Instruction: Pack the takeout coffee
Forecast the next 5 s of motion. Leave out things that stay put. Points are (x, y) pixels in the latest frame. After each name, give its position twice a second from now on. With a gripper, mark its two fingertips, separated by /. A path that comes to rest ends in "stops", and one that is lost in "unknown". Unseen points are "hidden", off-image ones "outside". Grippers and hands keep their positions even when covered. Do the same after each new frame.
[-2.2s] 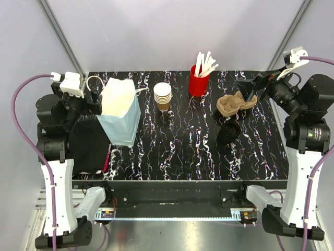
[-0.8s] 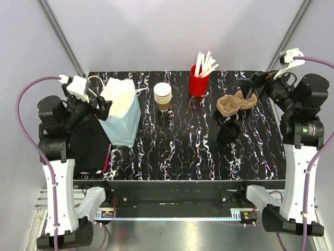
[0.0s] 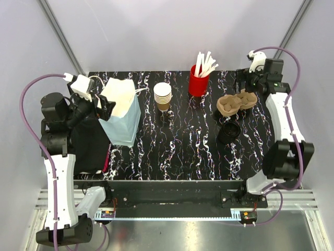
robot's right gripper: (234, 87)/(250, 83) (233, 97)/(247, 93) (233, 103)/(244, 99) (235, 103)/(244, 99) (234, 100)/(242, 97) (234, 101)/(240, 98) (235, 100)/(239, 98) (237, 96)/(242, 93) (237, 94)/(242, 91) (233, 95)/(238, 93) (230, 100)/(236, 98)

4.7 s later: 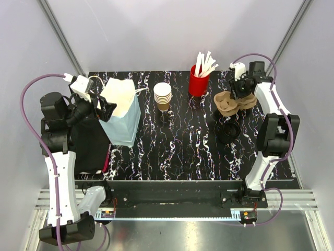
light blue paper bag: (120, 112) (120, 112) (120, 112) (120, 112) (120, 112) (120, 112) (120, 112) (127, 111) (150, 115) (169, 116) (177, 117)
brown pulp cup carrier: (235, 99) (233, 101) (233, 102) (233, 101) (236, 96) (243, 84) (243, 82) (241, 77) (238, 74) stops
robot's left gripper: (97, 95)/(116, 103) (98, 95)/(116, 103) (98, 95)/(116, 103) (97, 95)/(116, 103) (94, 92)/(113, 100) (118, 97)/(134, 110) (120, 103)/(134, 113) (136, 115)/(136, 115) (150, 123)/(150, 123) (170, 123)/(170, 123) (184, 116)/(184, 116)
robot's right gripper: (231, 97)/(236, 95) (229, 101)/(236, 97) (228, 103)/(238, 98) (229, 105)/(236, 101) (233, 98)/(240, 94) (242, 85)/(250, 80) (241, 83)/(250, 78) (238, 79)/(247, 73) (235, 75)/(244, 69) stops

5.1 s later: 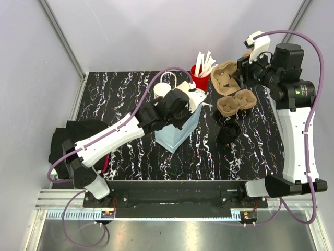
brown pulp cup carrier: (236, 73) (233, 67) (223, 66) (190, 82) (180, 96) (180, 99) (180, 101) stops
robot's left gripper: (185, 117)/(185, 118) (181, 106)/(194, 119) (152, 80)/(170, 94) (137, 77)/(156, 87) (146, 74)/(163, 84) (151, 76)/(166, 85) (155, 77)/(165, 83) (156, 80)/(165, 86) (157, 82)/(165, 86) (158, 84)/(163, 88) (159, 85)/(162, 87)
robot's right gripper: (233, 74)/(243, 69) (234, 73)/(244, 68) (220, 66)/(228, 61) (183, 86)/(189, 80) (178, 98)/(183, 93) (179, 101)/(184, 96) (179, 103)/(184, 98) stops

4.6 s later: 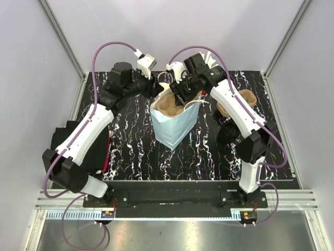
robot's left gripper: (158, 84)/(163, 88) (159, 85)/(162, 87) (160, 86)/(162, 88) (161, 87)/(162, 88) (163, 89)/(164, 90) (165, 91)/(166, 91) (167, 91)/(168, 92) (169, 94)/(169, 94) stops

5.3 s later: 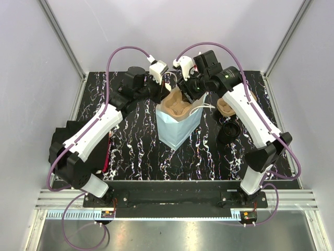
light blue paper bag: (179, 116) (179, 116) (179, 116) (179, 116) (178, 115) (177, 115) (176, 115) (175, 116) (176, 117) (174, 120) (173, 122)
brown pulp cup carrier: (182, 101) (184, 101) (182, 105) (181, 108) (180, 109) (180, 109) (178, 110) (176, 111) (175, 112) (175, 114) (173, 112)
robot's left gripper: (170, 93)/(170, 93) (170, 93)/(170, 93) (171, 93)/(171, 93) (170, 95)/(170, 95) (168, 98)/(168, 98) (167, 99)/(167, 99) (166, 99)/(166, 99) (167, 98)/(167, 98) (167, 98)/(167, 98) (169, 97)/(169, 97) (172, 94)/(172, 94)
robot's right gripper: (183, 99)/(189, 93) (187, 99)/(193, 93) (183, 105)/(188, 99) (182, 106)/(187, 100) (182, 108)/(188, 101) (182, 109)/(187, 102) (178, 111)/(184, 105) (175, 113)/(180, 107) (173, 115)/(178, 108) (174, 118)/(179, 112) (175, 115)/(178, 109)

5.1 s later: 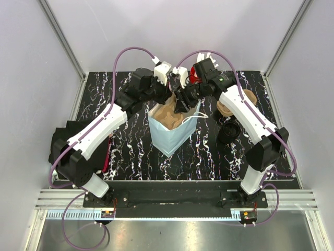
light blue paper bag: (173, 122) (173, 122) (173, 120) (173, 117) (173, 117) (175, 119) (177, 117) stops
brown pulp cup carrier: (172, 111) (172, 113) (172, 112) (173, 111) (174, 114) (176, 118) stops
robot's left gripper: (172, 94)/(172, 94) (172, 95)/(172, 95) (173, 93)/(173, 93) (171, 94)/(171, 94) (169, 94)/(169, 94) (170, 92)/(170, 92) (176, 87)/(176, 87) (180, 80)/(183, 82) (171, 89)/(179, 95) (164, 86)/(173, 92) (167, 88)/(172, 91)
robot's right gripper: (175, 112)/(179, 107) (173, 114)/(176, 110) (174, 114)/(178, 110) (175, 114)/(179, 109) (175, 116)/(179, 111) (174, 119)/(181, 110) (177, 111)/(187, 99) (188, 98)/(200, 82) (202, 103)/(214, 82) (201, 112)/(211, 92) (201, 115)/(209, 97)

